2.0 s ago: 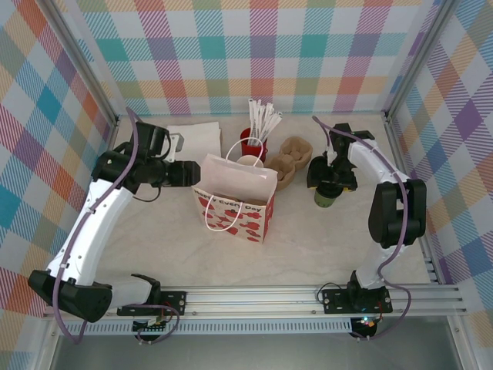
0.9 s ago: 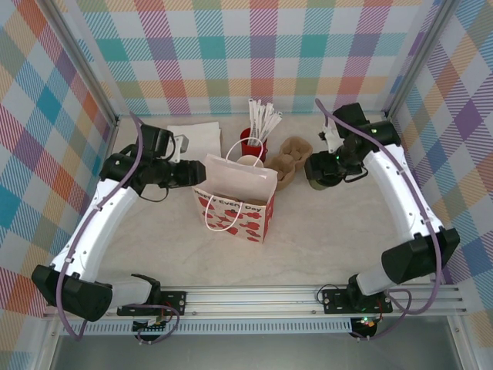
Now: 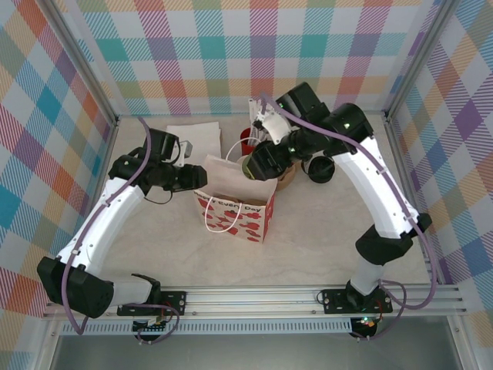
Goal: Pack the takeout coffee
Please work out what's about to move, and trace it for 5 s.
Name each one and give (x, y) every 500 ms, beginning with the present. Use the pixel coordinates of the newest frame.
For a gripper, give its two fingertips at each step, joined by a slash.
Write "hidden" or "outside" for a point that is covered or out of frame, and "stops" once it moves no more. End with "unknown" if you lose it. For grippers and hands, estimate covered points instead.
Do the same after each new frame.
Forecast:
green coffee cup with black lid: (258, 163) (249, 181) (245, 187) (249, 191) (250, 197) (247, 207) (248, 205) (252, 195) (246, 208) (246, 204) (248, 210)
robot's left gripper: (193, 183)/(205, 181) (193, 184)/(205, 181) (193, 184)/(205, 181) (193, 185)/(205, 183) (194, 184)/(202, 183) (197, 178)/(203, 177) (198, 176)/(205, 176) (198, 178)/(204, 178) (200, 178)/(206, 177) stops
robot's right gripper: (253, 169)/(275, 154) (239, 184)/(259, 171) (232, 189)/(253, 179) (236, 188)/(258, 177) (239, 197)/(260, 184) (234, 209)/(253, 192) (232, 208)/(252, 192) (238, 196)/(260, 185) (231, 209)/(251, 194) (232, 206)/(250, 189) (242, 218)/(258, 201)

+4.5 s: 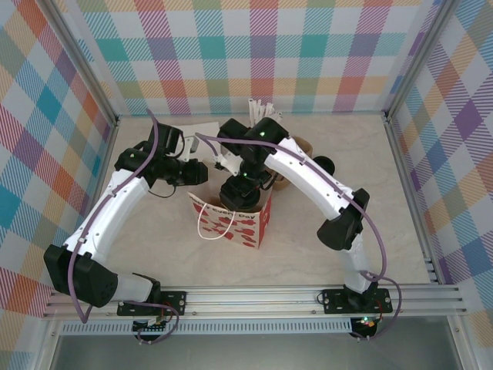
green coffee cup with black lid: (246, 204) (248, 210) (251, 215) (251, 214) (250, 213) (250, 214) (250, 214) (250, 214) (251, 214) stops
robot's right gripper: (232, 206)/(250, 189) (242, 218)/(258, 201) (242, 220)/(256, 201) (241, 218)/(255, 199) (241, 220)/(255, 203) (241, 224)/(255, 207) (240, 224)/(254, 207) (240, 224)/(254, 207) (241, 224)/(255, 207) (246, 224)/(260, 206) (247, 223)/(262, 205)

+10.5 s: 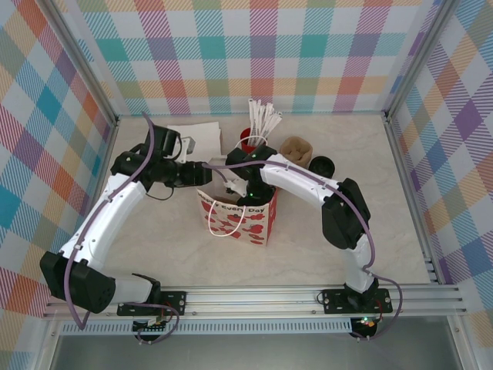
robot's left gripper: (192, 179)/(210, 177) (176, 171)/(200, 168) (167, 172)/(193, 169) (167, 173)/(194, 170) (170, 175)/(197, 172) (172, 176)/(199, 173) stops
robot's right gripper: (246, 224)/(261, 207) (245, 224)/(261, 207) (241, 219)/(259, 201) (238, 211)/(258, 193) (239, 200)/(260, 181) (238, 187)/(262, 169) (259, 146)/(285, 136) (281, 124)/(301, 123) (281, 118)/(294, 121) (280, 121)/(288, 124) (277, 119)/(282, 121)

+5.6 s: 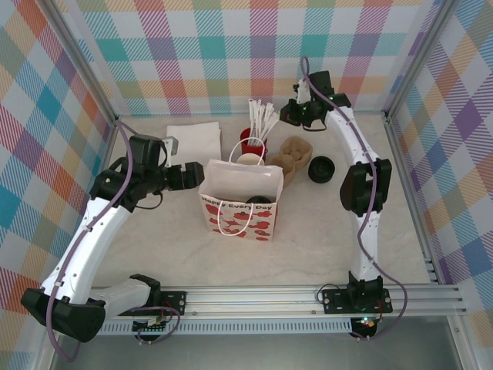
white wrapped straw: (267, 132) (275, 120) (282, 107) (270, 118) (245, 146) (237, 166) (229, 187) (225, 195) stops
robot's left gripper: (174, 176)/(200, 173) (174, 176)/(200, 173) (174, 173)/(200, 170) (170, 170)/(196, 167) (166, 172)/(193, 168) (165, 173)/(191, 168) (162, 173)/(190, 167) (147, 168)/(171, 154) (157, 171)/(172, 158) (164, 172)/(175, 160) (165, 169)/(176, 158)
robot's right gripper: (280, 118)/(280, 118) (287, 100)/(288, 100) (298, 83)/(298, 83) (304, 81)/(304, 80) (264, 120)/(264, 120) (232, 155)/(233, 155) (234, 155)/(243, 151) (268, 157)/(291, 146) (277, 172)/(304, 160) (275, 172)/(302, 161) (274, 173)/(301, 163)

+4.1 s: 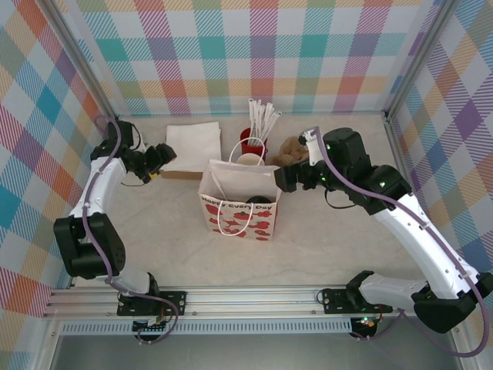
white paper napkin: (192, 146) (192, 146) (192, 146) (192, 146) (192, 146) (192, 146) (192, 146) (192, 147) (180, 131) (180, 114) (210, 134)
robot's left gripper: (159, 172)/(173, 158) (165, 171)/(176, 160) (164, 167)/(175, 157) (166, 166)/(177, 156) (167, 168)/(180, 159) (169, 168)/(182, 162) (169, 167)/(180, 163) (171, 162)/(177, 160) (172, 151)/(172, 151) (180, 111)/(180, 110) (209, 125)/(209, 126)
robot's right gripper: (277, 173)/(304, 162) (274, 172)/(302, 162) (274, 173)/(301, 163) (273, 173)/(301, 164) (273, 173)/(300, 164) (273, 173)/(300, 164) (272, 175)/(299, 166) (271, 175)/(298, 166) (273, 174)/(300, 165) (266, 156)/(290, 139) (235, 143)/(246, 109)

